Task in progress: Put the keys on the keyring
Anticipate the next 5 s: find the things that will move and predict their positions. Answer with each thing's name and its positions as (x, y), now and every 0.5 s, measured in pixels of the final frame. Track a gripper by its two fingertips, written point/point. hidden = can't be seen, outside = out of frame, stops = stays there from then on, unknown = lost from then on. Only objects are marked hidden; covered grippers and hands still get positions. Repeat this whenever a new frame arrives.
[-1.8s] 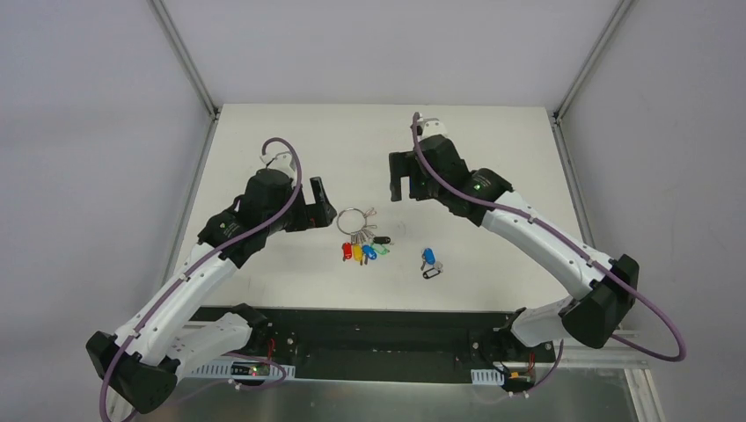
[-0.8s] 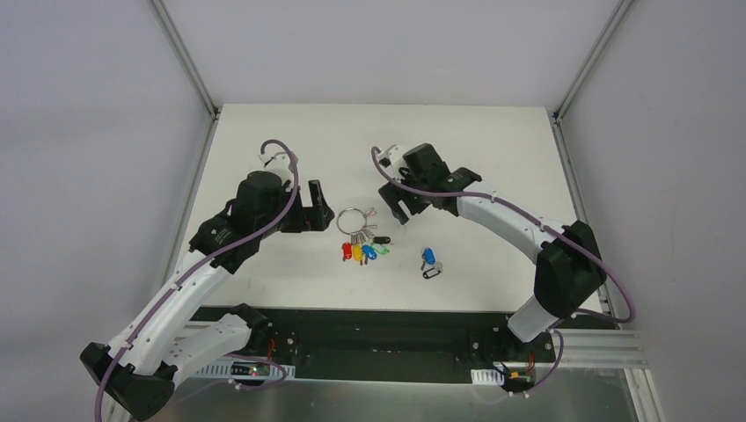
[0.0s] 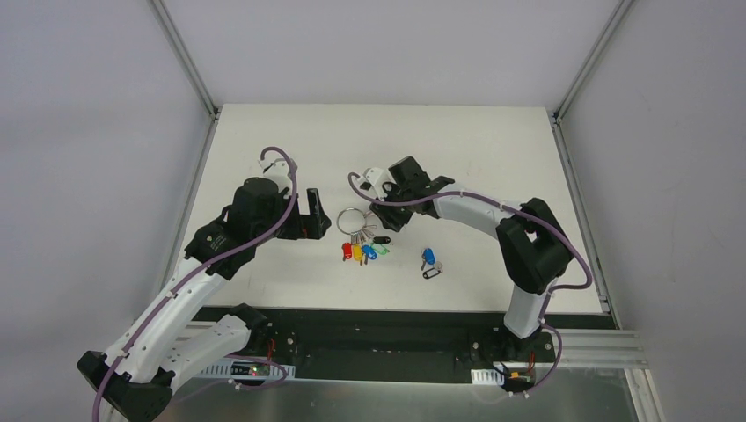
large keyring with coloured keys: (360, 237) (360, 237) (360, 237) (360, 237) (360, 237) (364, 241) (371, 246) (376, 267) (372, 287) (362, 287) (357, 285)
robot's left gripper: (296, 218)/(330, 220) (295, 218)/(329, 220) (295, 218)/(329, 220) (295, 218)/(329, 220) (295, 218)/(329, 220) (295, 218)/(329, 221) (309, 221)/(339, 229) (331, 232)/(350, 250) (354, 244)/(365, 270) (366, 254)/(373, 283) (367, 257)/(370, 285)
robot's right gripper: (384, 225)/(391, 214) (378, 231)/(383, 222) (376, 229)/(379, 222) (373, 230)/(376, 224) (373, 227)/(373, 227) (375, 227)/(375, 227) (383, 229)/(383, 229) (391, 257)/(391, 257) (384, 274)/(384, 274) (371, 272)/(371, 272) (370, 276)/(370, 276)

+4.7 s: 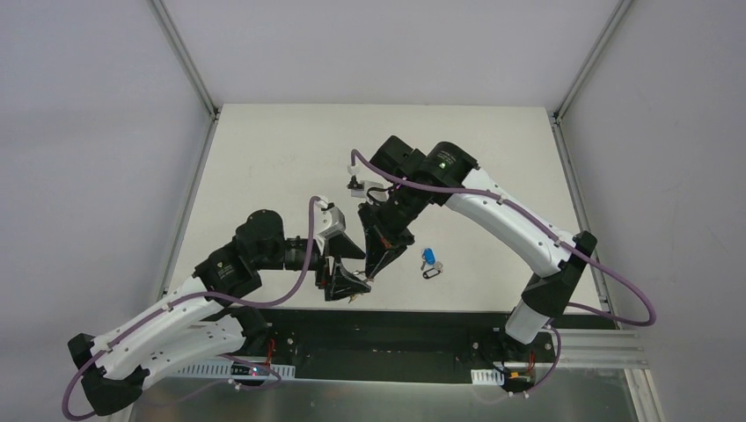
large keyring with coloured keys: (358, 284) (357, 285) (356, 286) (358, 289) (361, 290) (353, 286) (344, 274) (336, 262) (336, 257) (341, 263) (342, 265)
robot's left gripper: (367, 256)/(372, 286) (369, 259)/(371, 281) (368, 263)/(369, 281) (371, 272)/(371, 275) (371, 275)/(371, 276) (366, 268)/(366, 269) (357, 253)/(357, 255) (345, 237)/(346, 238) (345, 232)/(346, 233) (352, 238)/(352, 239) (354, 242)/(355, 243)
robot's right gripper: (369, 274)/(369, 274) (370, 275)/(370, 275) (369, 270)/(369, 270) (369, 270)/(369, 270) (370, 269)/(370, 269) (358, 255)/(370, 256) (389, 218)/(418, 221) (390, 220)/(411, 221) (400, 209)/(418, 210) (371, 233)/(379, 230) (353, 237)/(358, 235)

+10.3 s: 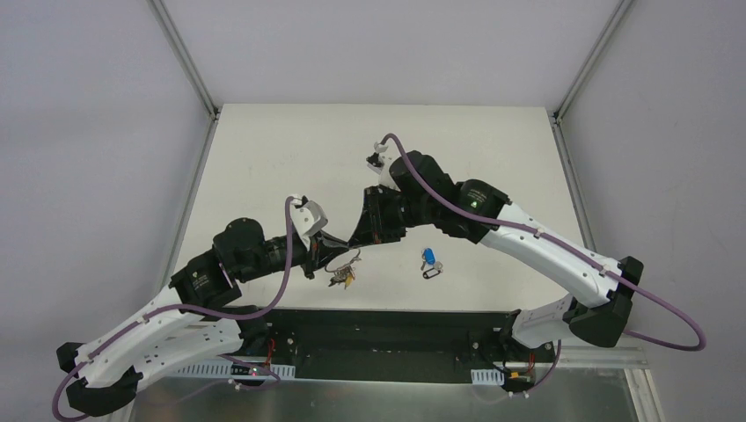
key with black tag: (434, 270) (434, 270) (434, 270) (434, 270) (434, 270) (434, 270) (433, 270) (432, 268) (410, 285) (380, 296) (357, 285)
robot's left gripper: (349, 244)/(349, 244) (344, 240)/(345, 241) (338, 237)/(338, 238) (333, 237)/(334, 237) (334, 237)/(335, 237) (334, 236)/(335, 237) (334, 235)/(335, 236) (334, 235)/(334, 236) (333, 238)/(334, 239) (334, 247)/(335, 248) (340, 257)/(340, 258)
robot's right gripper: (350, 243)/(352, 243) (358, 237)/(364, 236) (421, 252)/(430, 254) (438, 265)/(447, 267) (442, 269)/(452, 269) (437, 270)/(444, 269) (441, 270)/(442, 269) (439, 269)/(439, 269) (414, 274)/(414, 274) (378, 294)/(378, 294) (353, 282)/(353, 282)

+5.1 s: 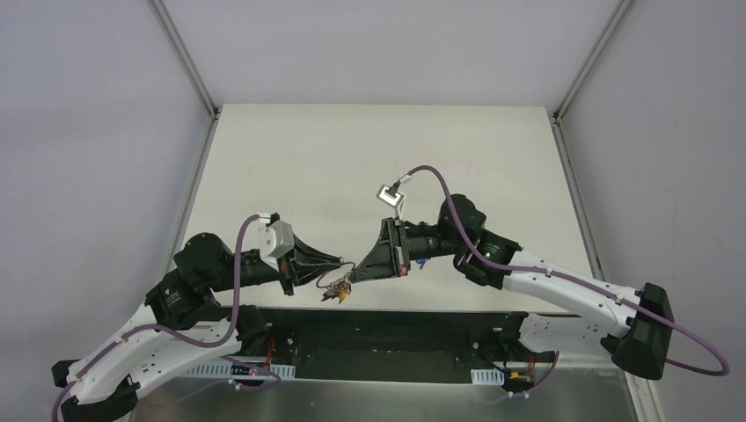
large keyring with coloured keys: (337, 282) (340, 287) (340, 287) (336, 287) (338, 287) (337, 286) (335, 283) (339, 276) (335, 273) (332, 269) (332, 263)
key with black tag: (351, 280) (346, 279) (344, 279) (343, 279) (342, 279) (338, 276) (337, 273) (339, 267) (336, 261) (333, 255) (331, 252)
robot's left gripper: (341, 261)/(341, 262) (340, 265)/(340, 266) (340, 265)/(340, 266) (340, 266)/(340, 267) (340, 267)/(340, 268) (338, 266)/(338, 267) (339, 262)/(339, 264) (340, 258)/(340, 259) (338, 249)/(339, 250) (335, 244)/(336, 245) (333, 237)/(333, 238)
robot's right gripper: (350, 278)/(350, 278) (346, 275)/(346, 275) (343, 275)/(343, 275) (342, 274)/(342, 274) (341, 273)/(341, 273) (337, 269)/(337, 269) (338, 266)/(338, 266) (339, 261)/(339, 261) (336, 253)/(336, 253) (333, 248)/(333, 248) (330, 245)/(330, 245)

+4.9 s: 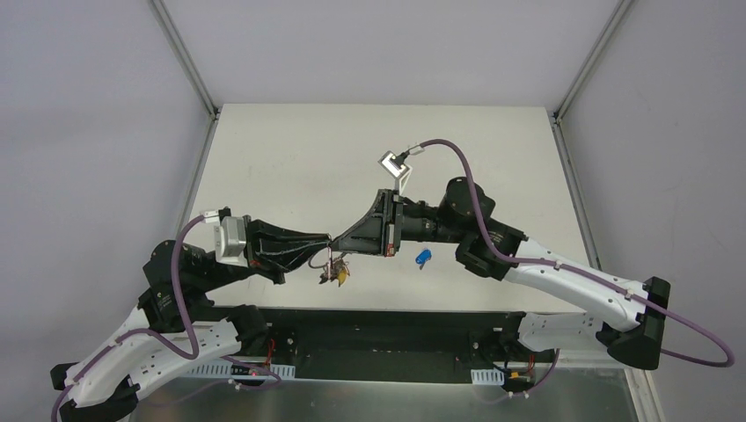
key with black tag: (331, 252) (332, 251) (333, 252) (342, 267) (365, 289) (373, 296) stops
robot's left gripper: (333, 238)/(334, 239) (332, 233)/(333, 234) (332, 233)/(333, 235) (341, 246)/(341, 247) (338, 244)/(338, 244) (335, 237)/(337, 239) (321, 240)/(336, 247) (298, 255)/(329, 257) (283, 272)/(308, 261) (300, 283)/(316, 269) (301, 288)/(311, 275)
robot's right gripper: (330, 246)/(330, 246) (330, 245)/(330, 245) (330, 247)/(330, 247) (328, 262)/(328, 262) (339, 265)/(339, 265) (364, 263)/(365, 262) (377, 278)/(393, 272) (370, 286)/(393, 277) (368, 289)/(389, 279) (369, 287)/(388, 278) (374, 287)/(391, 279)

